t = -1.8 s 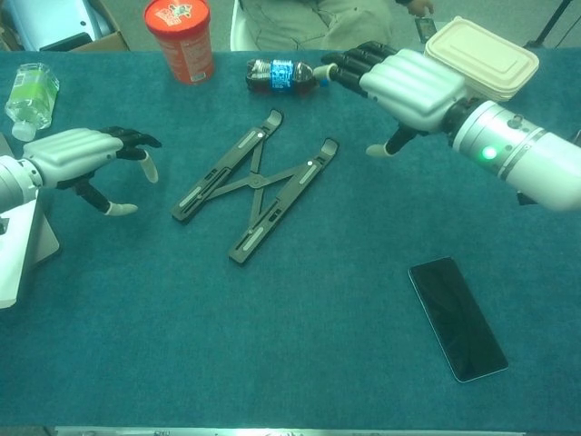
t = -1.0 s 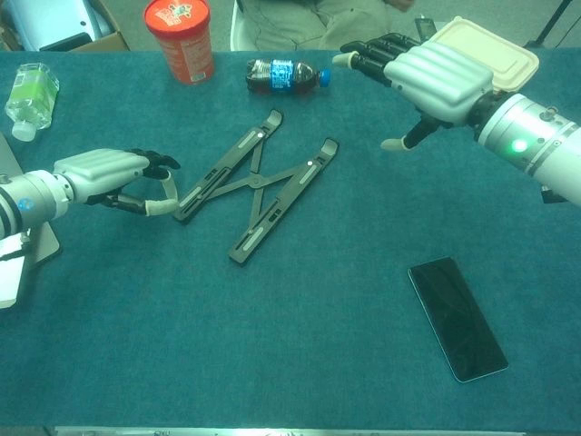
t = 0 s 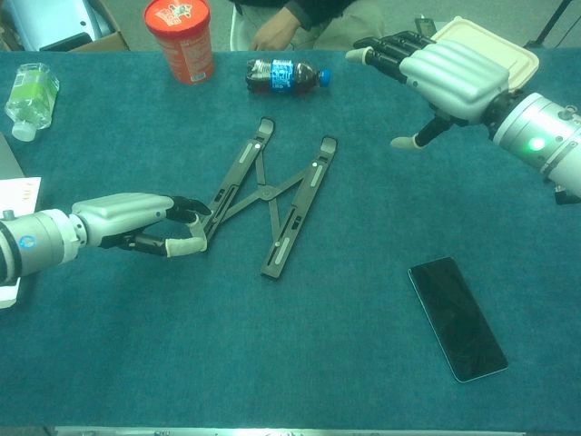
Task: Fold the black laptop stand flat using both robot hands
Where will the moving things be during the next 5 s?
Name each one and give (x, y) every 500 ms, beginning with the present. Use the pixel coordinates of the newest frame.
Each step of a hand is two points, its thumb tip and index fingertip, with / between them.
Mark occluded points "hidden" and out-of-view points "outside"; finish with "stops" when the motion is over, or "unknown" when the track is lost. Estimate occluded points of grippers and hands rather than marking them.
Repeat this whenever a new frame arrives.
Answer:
black folding laptop stand: (265, 195) (265, 195) (265, 195) (265, 195) (265, 195) (268, 197) (276, 203) stops
left robot hand: (204, 243)/(202, 243) (158, 219)/(165, 200) (188, 233)/(191, 221) (198, 238)/(198, 225) (192, 234)/(194, 220) (197, 243)/(200, 225) (192, 252)/(208, 221) (161, 237)/(205, 178) (183, 233)/(226, 167) (195, 238)/(235, 173) (200, 238)/(239, 173)
right robot hand: (392, 144)/(347, 56) (384, 150)/(337, 64) (386, 150)/(340, 63) (393, 148)/(350, 60) (395, 147)/(353, 58) (394, 148)/(351, 60) (392, 153)/(346, 68) (373, 177)/(320, 99) (360, 196)/(305, 125) (352, 209)/(297, 144) (338, 211)/(281, 151)

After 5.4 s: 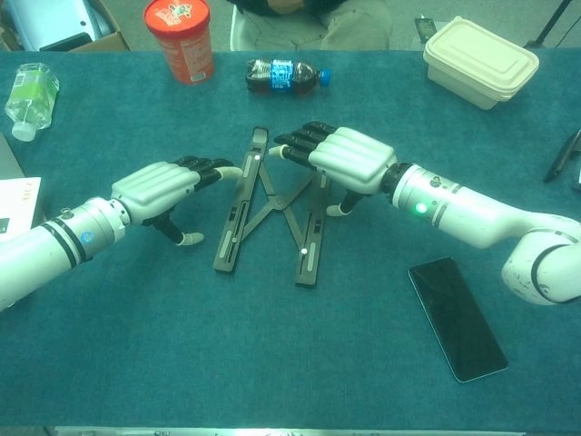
black folding laptop stand: (276, 204) (266, 203) (263, 204) (258, 207) (255, 209) (255, 209) (255, 209) (255, 209) (255, 209) (252, 208) (249, 208)
left robot hand: (202, 238)/(241, 173) (206, 242)/(247, 177) (208, 245)/(248, 180) (208, 250)/(246, 184) (192, 240)/(230, 172) (122, 196)/(149, 115) (59, 180)/(75, 90) (33, 184)/(46, 93) (31, 188)/(43, 98) stops
right robot hand: (328, 212)/(271, 152) (317, 210)/(259, 150) (309, 208)/(252, 147) (299, 208)/(240, 145) (293, 208)/(233, 146) (296, 205)/(219, 152) (293, 213)/(207, 175) (296, 222)/(208, 196) (295, 230)/(208, 208) (289, 234)/(202, 210) (283, 233)/(198, 208)

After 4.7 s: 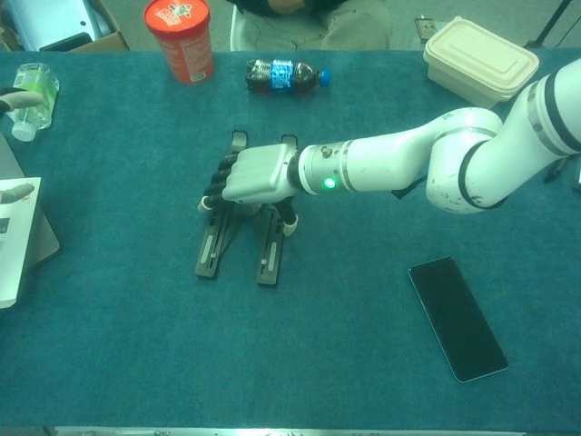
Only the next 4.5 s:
left robot hand: (34, 188)/(43, 99) (34, 190)/(43, 102) (36, 193)/(46, 106) (39, 195)/(49, 108) (42, 196)/(53, 109) (44, 197)/(55, 110) (33, 183)/(40, 93) (13, 159)/(14, 64) outside outside
right robot hand: (286, 234)/(200, 209) (282, 233)/(197, 207) (279, 233)/(195, 206) (276, 233)/(193, 205) (273, 232)/(189, 202) (280, 229)/(196, 203) (315, 187)/(240, 136) (366, 120)/(306, 25) (546, 116)/(508, 11) outside

